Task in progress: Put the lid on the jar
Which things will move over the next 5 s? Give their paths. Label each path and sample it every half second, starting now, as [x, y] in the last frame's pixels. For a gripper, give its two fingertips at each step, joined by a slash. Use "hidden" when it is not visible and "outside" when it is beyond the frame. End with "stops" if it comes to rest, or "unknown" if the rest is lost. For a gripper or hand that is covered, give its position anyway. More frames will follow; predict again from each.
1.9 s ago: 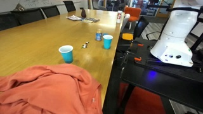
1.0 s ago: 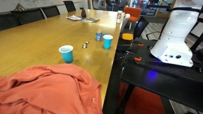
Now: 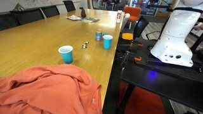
gripper: [113, 8]/[105, 7] [113, 11]/[105, 10] [112, 15]/[104, 13] [111, 20]/[104, 19] [111, 25]/[104, 24] [109, 29]/[103, 29] [109, 32]/[103, 32] [109, 33]/[103, 33] stops

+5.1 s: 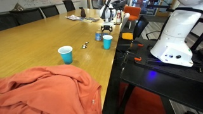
blue jar lid: [105, 35] [105, 35] [106, 34] [105, 26] [105, 22] [102, 25] [101, 27] [100, 28] [99, 29] stops
gripper: [110, 34]/[103, 34] [110, 35]/[103, 35] [109, 35]/[104, 35] [108, 27]/[102, 27] [109, 23]/[103, 23] [104, 25]/[98, 26] [104, 28]/[98, 28] [103, 28]/[97, 28] [102, 30]/[96, 30] stops

